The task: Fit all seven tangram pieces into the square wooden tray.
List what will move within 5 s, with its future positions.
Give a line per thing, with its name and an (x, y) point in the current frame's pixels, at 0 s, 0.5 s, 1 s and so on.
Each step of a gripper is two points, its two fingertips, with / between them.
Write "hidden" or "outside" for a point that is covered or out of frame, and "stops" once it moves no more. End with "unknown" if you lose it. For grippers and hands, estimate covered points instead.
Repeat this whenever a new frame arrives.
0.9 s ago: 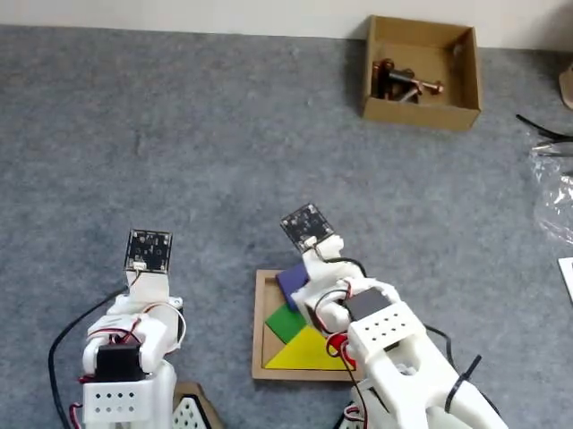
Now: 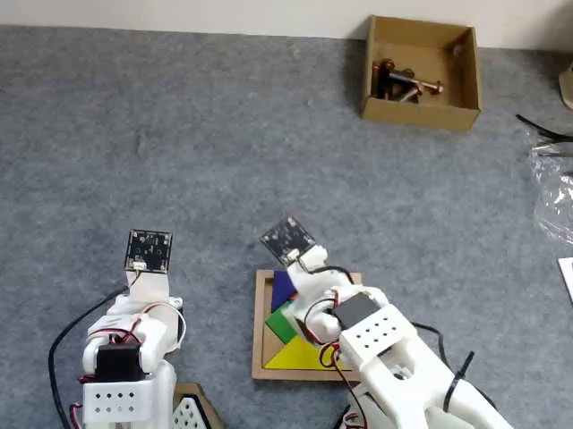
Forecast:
right gripper: (291, 303)/(306, 287) (299, 265)/(305, 261) (297, 279)/(303, 274) (292, 283)/(297, 279) (272, 306)/(278, 300) (295, 287)/(300, 282) (333, 265)/(339, 262) (371, 244)/(378, 241) (409, 223)/(416, 220) (407, 252)/(413, 250) (399, 264)/(405, 262)

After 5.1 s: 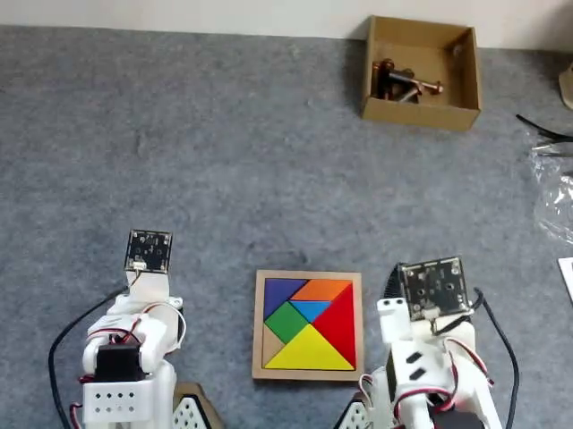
right gripper: (397, 265)/(403, 264) (389, 269)/(395, 267) (381, 273)/(387, 271) (374, 281)/(380, 280) (366, 290)/(373, 290) (369, 293)/(376, 293) (371, 296)/(378, 296) (373, 298)/(381, 298) (370, 298)/(378, 298) stops

